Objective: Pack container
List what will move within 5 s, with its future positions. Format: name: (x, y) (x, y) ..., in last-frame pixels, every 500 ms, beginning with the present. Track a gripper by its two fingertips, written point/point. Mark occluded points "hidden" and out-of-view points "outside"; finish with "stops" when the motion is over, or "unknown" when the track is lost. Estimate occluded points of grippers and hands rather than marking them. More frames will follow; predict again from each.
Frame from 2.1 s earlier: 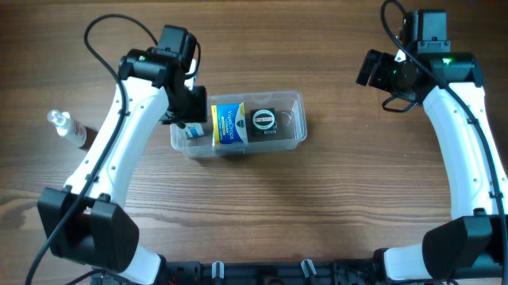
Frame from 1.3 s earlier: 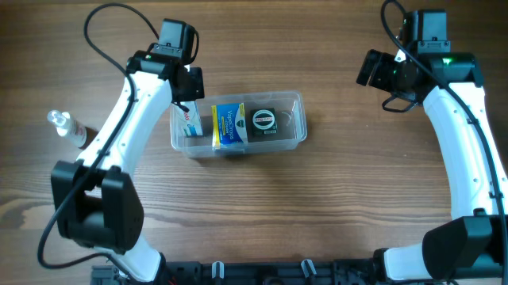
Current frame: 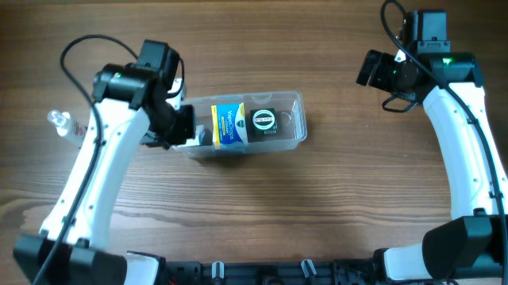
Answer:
white bottle with clear cap: (69, 129) (69, 129) (69, 129) (69, 129) (69, 129) (69, 129) (67, 129) (67, 116) (66, 102) (200, 106) (269, 115)
robot's left gripper: (183, 139)/(186, 139) (184, 139)/(189, 138) (91, 138)/(129, 117) (38, 125)/(71, 100) (45, 135)/(70, 116) (48, 131)/(65, 119) (49, 127)/(61, 118) (53, 123)/(61, 117) (50, 102)/(57, 95) (193, 92)/(203, 92) (263, 104)/(271, 106)

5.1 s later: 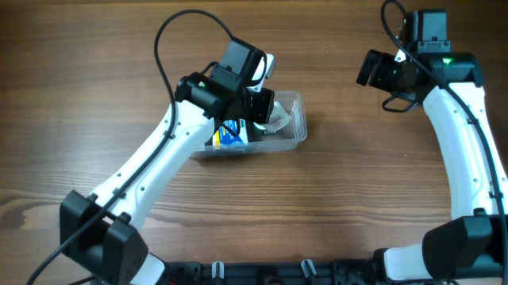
white bottle with clear cap: (271, 116) (266, 127) (271, 131) stops
robot's left gripper: (262, 105)/(271, 107) (259, 118)/(267, 120) (248, 111)/(282, 121) (138, 115)/(189, 117) (103, 224)/(156, 224) (109, 215)/(161, 215) (144, 170)/(187, 178) (146, 157)/(188, 166) (145, 153)/(187, 162) (131, 139)/(178, 150) (120, 136)/(171, 147)

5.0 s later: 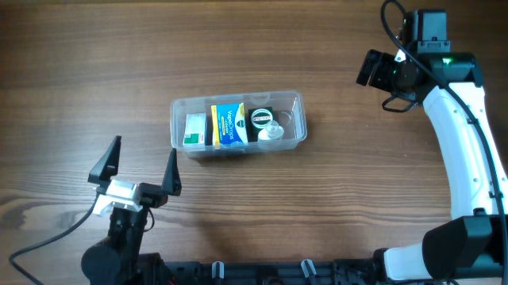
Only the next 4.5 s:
robot's left gripper: (120, 136)/(171, 147) (133, 140)/(179, 150) (142, 148)/(184, 156) stops
robot's right gripper: (364, 73)/(404, 87) (364, 73)/(404, 87) (364, 73)/(404, 87) (364, 73)/(404, 87) (376, 99)/(421, 112) (365, 142)/(407, 141) (346, 151)/(389, 141) stops

